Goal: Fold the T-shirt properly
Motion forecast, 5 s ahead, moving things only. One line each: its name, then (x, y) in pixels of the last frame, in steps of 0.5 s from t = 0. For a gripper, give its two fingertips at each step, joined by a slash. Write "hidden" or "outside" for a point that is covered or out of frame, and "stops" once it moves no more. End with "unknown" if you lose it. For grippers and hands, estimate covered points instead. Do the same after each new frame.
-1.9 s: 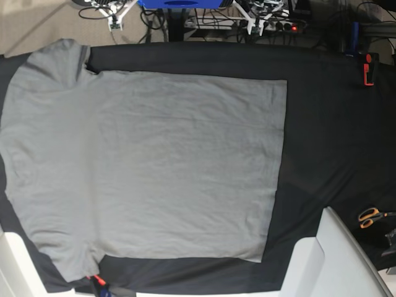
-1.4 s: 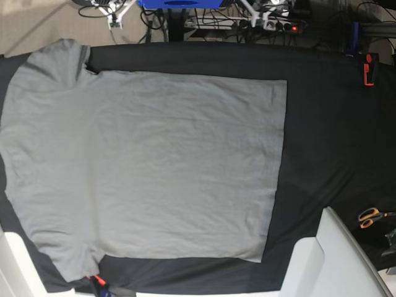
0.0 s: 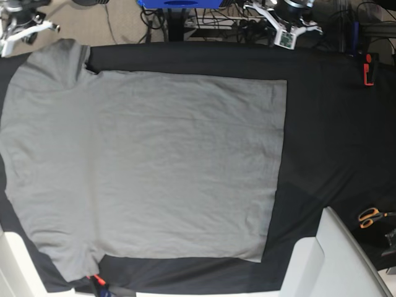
grey T-shirt: (137, 161) (137, 161) (137, 161) (137, 161) (137, 161) (137, 161) (137, 161) (136, 162) (135, 165) (135, 173) (136, 187)
robot's left gripper: (274, 48)/(273, 48) (296, 86)/(293, 86) (312, 77)/(312, 77) (309, 79)/(309, 79) (306, 79)/(292, 80) (283, 88)/(269, 90) (274, 87)/(273, 87) (268, 91)/(267, 91) (273, 111)/(272, 111) (274, 130)/(273, 130) (275, 149)/(274, 150)
robot's right gripper: (29, 46)/(29, 46) (14, 91)/outside (28, 82)/(13, 72) (34, 78)/(21, 69) (30, 71)/(30, 71) (30, 71)/(30, 71) (30, 71)/(30, 71) (17, 85)/(16, 84) (15, 115)/(14, 115) (21, 138)/(21, 137) (15, 150)/(14, 150)

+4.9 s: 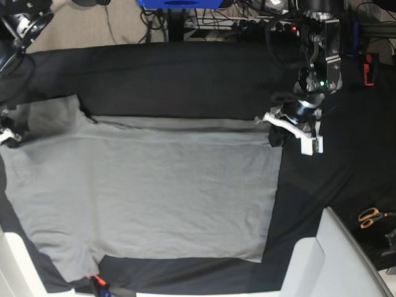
grey T-shirt: (136, 186) (136, 190) (137, 194) stops
robot's left gripper: (275, 145)/(273, 145) (279, 158)/(278, 158) (279, 169)/(278, 169) (279, 175)/(278, 176) (296, 179)/(280, 184) (310, 139)/(288, 140) (301, 118)/(280, 120) (293, 114)/(272, 117) (298, 114)/(281, 122) stops
robot's right gripper: (15, 149)/(14, 148) (20, 166)/(20, 166) (26, 180)/(26, 180) (23, 187)/(23, 186) (13, 191)/(2, 179) (18, 147)/(15, 130) (9, 151)/(8, 135) (14, 139)/(14, 138) (16, 140)/(16, 135) (6, 133)/(8, 117) (9, 145)/(8, 128)

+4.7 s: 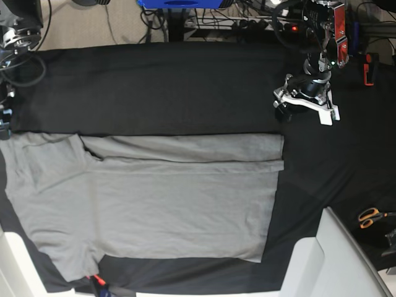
grey T-shirt: (139, 197) (139, 197) (139, 197) (139, 197) (139, 197) (139, 197) (140, 195) (144, 186) (147, 167) (149, 152) (151, 142)
robot's left gripper: (298, 112)/(281, 121) (298, 113)/(282, 122) (298, 113)/(282, 122) (298, 123)/(281, 132) (287, 137)/(272, 148) (281, 144)/(267, 155) (272, 145)/(271, 146) (280, 124)/(279, 124) (288, 110)/(287, 111) (295, 93)/(294, 94) (300, 86)/(299, 87)
robot's right gripper: (5, 131)/(6, 115) (12, 151)/(12, 133) (15, 157)/(15, 141) (20, 147)/(20, 146) (20, 147)/(20, 146) (20, 146)/(20, 146) (20, 146)/(20, 145) (20, 138)/(20, 138) (18, 120)/(18, 120) (21, 100)/(20, 100) (22, 84)/(22, 84)

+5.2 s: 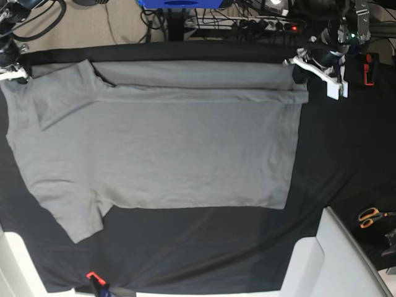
grey T-shirt: (151, 138) (152, 134) (153, 134) (154, 133) (154, 133) (154, 133) (154, 133) (154, 133) (154, 133) (154, 132) (157, 130)
robot's left gripper: (299, 80)/(298, 80) (299, 73)/(298, 74) (301, 73)/(300, 73) (334, 72)/(319, 78) (375, 107)/(361, 114) (377, 109)/(362, 116) (375, 106)/(360, 113) (375, 106)/(360, 112) (375, 106)/(360, 112) (357, 107)/(340, 112) (356, 107)/(340, 112)
robot's right gripper: (22, 84)/(22, 83) (22, 81)/(22, 81) (24, 83)/(19, 77) (0, 100)/outside (2, 187)/outside (22, 190)/(7, 174) (33, 181)/(17, 165) (36, 174)/(35, 173) (34, 180)/(34, 179) (36, 166)/(35, 166) (34, 143)/(33, 143)

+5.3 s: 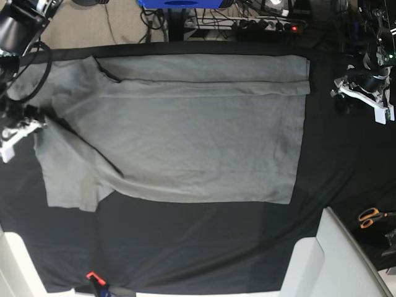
robot's left gripper: (356, 107)/(340, 112) (358, 111)/(342, 116) (357, 108)/(341, 113) (357, 108)/(341, 114) (357, 109)/(341, 114) (345, 175)/(330, 182) (306, 187)/(290, 193) (296, 182)/(280, 187) (287, 177)/(287, 177) (290, 165)/(289, 165) (307, 161)/(293, 166)
robot's right gripper: (39, 131)/(38, 130) (42, 194)/(20, 185) (38, 202)/(18, 188) (62, 194)/(40, 184) (56, 189)/(53, 187) (55, 188)/(54, 188) (54, 187)/(54, 187) (51, 191)/(50, 191) stops

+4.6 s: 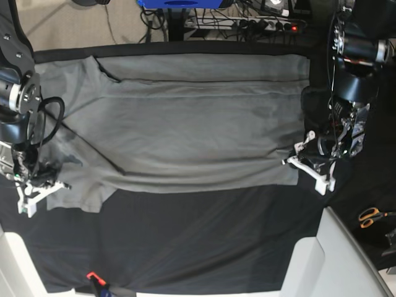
grey T-shirt: (157, 125) (157, 123) (157, 123) (157, 123) (157, 123) (157, 124) (159, 128) (161, 132) (161, 133) (160, 131) (160, 130)
robot's left gripper: (295, 162)/(294, 162) (310, 166)/(288, 173) (318, 171)/(295, 181) (304, 176)/(280, 182) (292, 175)/(291, 175) (293, 181)/(292, 181) (295, 202)/(294, 203) (299, 211)/(298, 212) (298, 214)/(297, 215) (296, 210)/(295, 210) (294, 196)/(293, 197)
robot's right gripper: (52, 192)/(51, 191) (56, 192)/(55, 192) (56, 188)/(56, 188) (55, 189)/(55, 188) (56, 189)/(55, 188) (53, 197)/(52, 197) (51, 209)/(50, 209) (48, 217)/(48, 217) (47, 220)/(47, 219) (46, 227)/(45, 227) (53, 210)/(53, 209)

